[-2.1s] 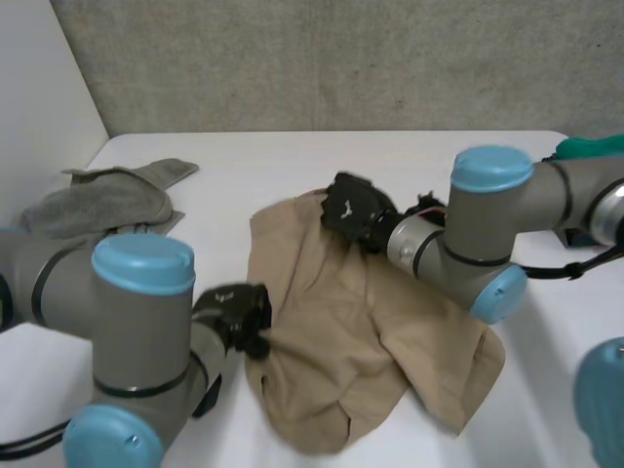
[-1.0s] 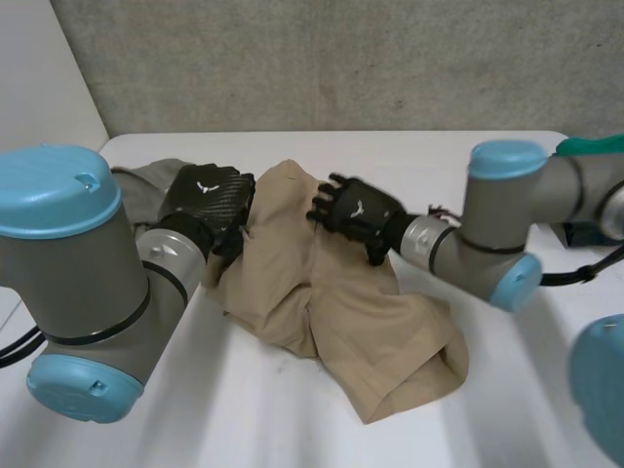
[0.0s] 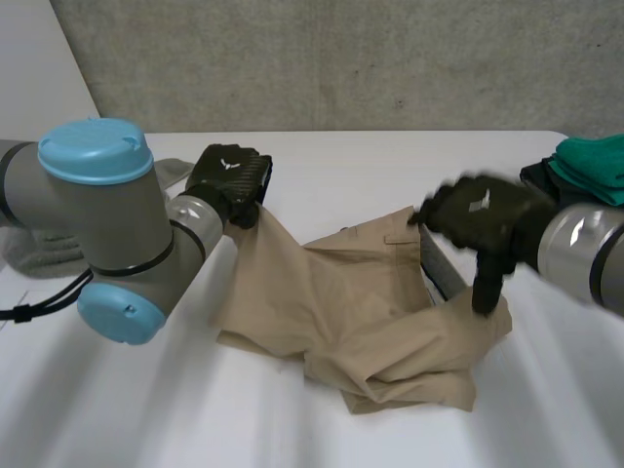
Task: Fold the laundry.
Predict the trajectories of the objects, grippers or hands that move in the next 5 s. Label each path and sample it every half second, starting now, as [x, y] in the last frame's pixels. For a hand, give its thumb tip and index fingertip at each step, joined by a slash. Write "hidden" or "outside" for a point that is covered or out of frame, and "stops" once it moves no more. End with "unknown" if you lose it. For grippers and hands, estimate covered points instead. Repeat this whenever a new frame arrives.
tan shorts: [356, 312] [354, 315] [354, 188] [349, 96] [333, 191] [333, 239] [333, 239] [337, 246] [363, 281] [366, 228] [336, 44]
left robot hand: [253, 219]/[261, 198] [245, 228]/[255, 206] outside outside [237, 66]/[252, 0] [234, 174]/[250, 74] [241, 372]/[253, 310] [243, 336]/[251, 314] [237, 330]/[257, 297] [234, 327]/[261, 288] outside
right robot hand: [482, 310]/[409, 222] [409, 273]/[379, 233] outside outside [434, 114]/[435, 10] [440, 208]/[410, 130] [447, 290]/[414, 253] [447, 282]/[420, 253] [486, 321]/[448, 290] [509, 344]/[464, 312] outside

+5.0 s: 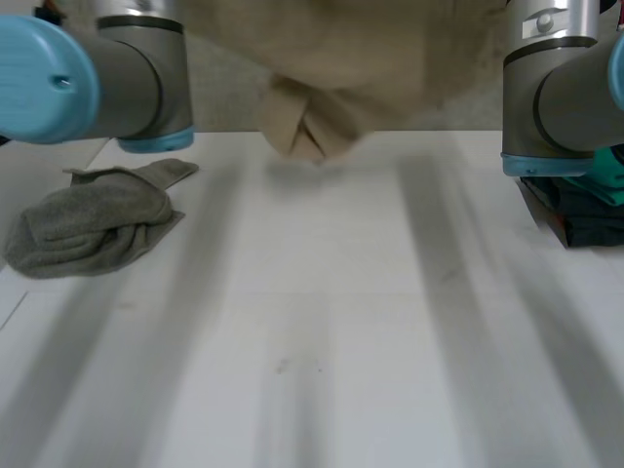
tan shorts: [336, 44] [330, 188] [348, 292] [365, 315] [387, 273] [399, 268] [378, 273] [332, 276] [332, 280] [333, 283] [333, 276]
left robot hand: outside [208, 227]/[225, 191] [220, 377]/[249, 342] [259, 313]/[279, 280] [310, 182]/[315, 140] [298, 182]/[306, 114] [251, 198]/[263, 96] [232, 196]/[245, 88] [267, 198]/[293, 91] [302, 201]/[341, 94] [321, 213]/[375, 112]
right robot hand: outside [453, 198]/[433, 165] [473, 335]/[446, 307] [485, 341]/[461, 302] [489, 271]/[472, 198] [525, 294]/[505, 239] [443, 289]/[416, 250] [278, 324]/[244, 280] [329, 316]/[294, 253] [379, 309]/[345, 227] [384, 295]/[354, 221]

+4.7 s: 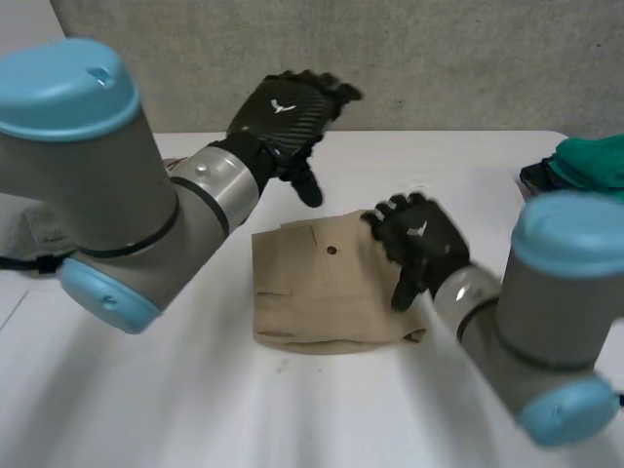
tan shorts: [333, 285] [333, 271] [332, 256] [441, 215] [577, 168] [603, 155] stops
gray towel: [99, 219] [99, 219] [99, 219] hidden hidden hidden [99, 219] [99, 219] [203, 249] [333, 287] [351, 294]
left robot hand: [316, 202]/[360, 96] [325, 221]/[385, 123] [335, 240]/[409, 150] [341, 227]/[416, 125] [347, 206]/[417, 87] [361, 199]/[438, 66] [193, 129]/[221, 12] [117, 194]/[127, 139] [189, 247]/[214, 188] [289, 287]/[336, 206] [246, 274]/[286, 199]
right robot hand: [399, 306]/[365, 216] [375, 288]/[347, 224] [351, 269]/[330, 232] outside outside outside [441, 179]/[395, 74] [435, 309]/[382, 222] [462, 311]/[419, 225] [498, 274]/[470, 181] [452, 360]/[403, 272]

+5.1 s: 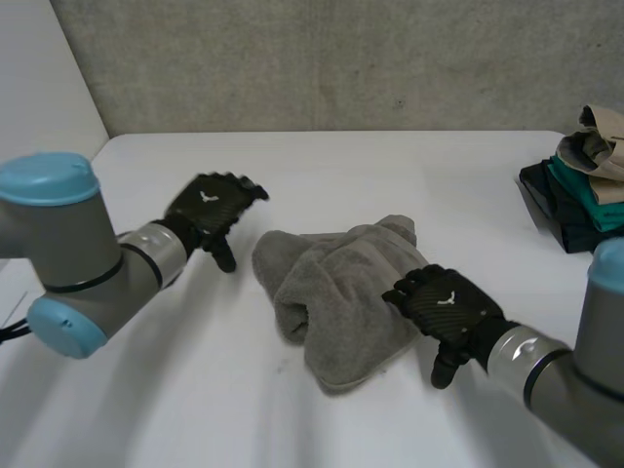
gray towel: [349, 294] [351, 294] [339, 288] [410, 239] [416, 240] [391, 256] [345, 274] [318, 282] [322, 276] [325, 270] [346, 262]
left robot hand: [230, 268]/[267, 197] [281, 280]/[303, 254] [267, 257]/[287, 232] [173, 165]/[184, 140] [249, 245]/[262, 218] [300, 295]/[315, 258] [248, 232]/[262, 175] [220, 209]/[233, 145] [228, 242]/[239, 195] [236, 276]/[245, 244] [193, 222]/[202, 197]
right robot hand: [439, 383]/[384, 296] [410, 373]/[366, 297] [395, 307]/[371, 273] [500, 165]/[478, 139] [483, 156]/[459, 129] [451, 184]/[429, 155] [447, 217]/[429, 189] [446, 239]/[432, 212] [452, 244]/[438, 217] [459, 249]/[444, 222] [500, 200]/[477, 168]

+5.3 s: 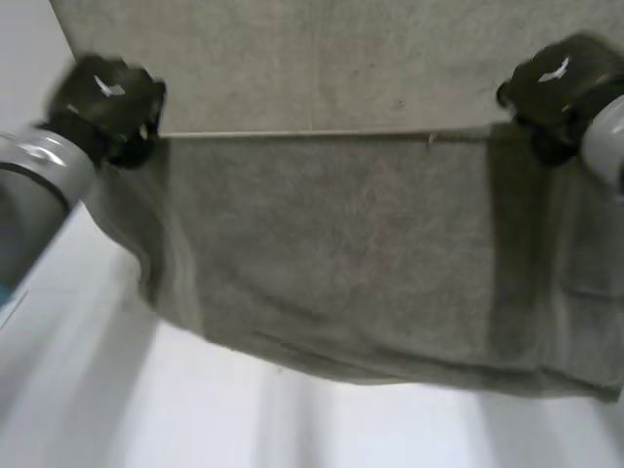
gray towel: [366, 255] [341, 20] [322, 153] [322, 244] [322, 244] [322, 241] [331, 258] [344, 281] [363, 181] [352, 86] [317, 250]
left robot hand: [146, 154]/[156, 132] outside [163, 211]/[180, 179] [170, 323]/[192, 282] [162, 341]/[189, 288] [161, 322]/[180, 272] [153, 305]/[170, 264] [144, 292]/[163, 261] [138, 285]/[158, 258] outside [133, 282]/[150, 258]
right robot hand: [538, 148]/[507, 112] outside [490, 179]/[477, 149] [483, 274]/[463, 245] [486, 275]/[467, 245] [487, 278]/[467, 248] [505, 285]/[480, 257] [528, 293]/[496, 268] [541, 297]/[505, 275] outside [486, 253]/[464, 228]

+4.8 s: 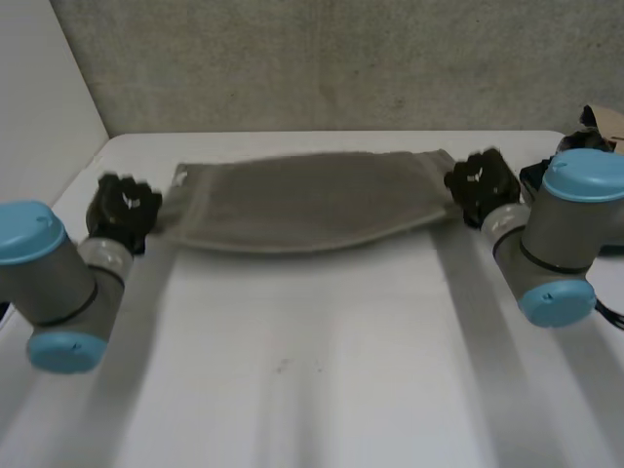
gray towel: [310, 201] [327, 324] [320, 312] [314, 301] [312, 296] [419, 312] [351, 312] stops
left robot hand: [144, 244]/[157, 220] [115, 339]/[139, 314] [128, 316]/[154, 269] [141, 293]/[168, 225] [150, 277]/[177, 197] [137, 262]/[166, 175] [173, 263]/[204, 172] [303, 322]/[342, 235] [300, 302]/[325, 230] [317, 303]/[347, 225] [294, 293]/[318, 213]
right robot hand: [466, 214]/[450, 187] [515, 312]/[485, 290] [513, 309]/[483, 277] [510, 307]/[482, 264] [513, 292]/[496, 268] [573, 249]/[556, 214] [263, 366]/[226, 322] [404, 364]/[363, 291] [452, 363]/[412, 288] [449, 364]/[412, 296] [452, 361]/[419, 303]

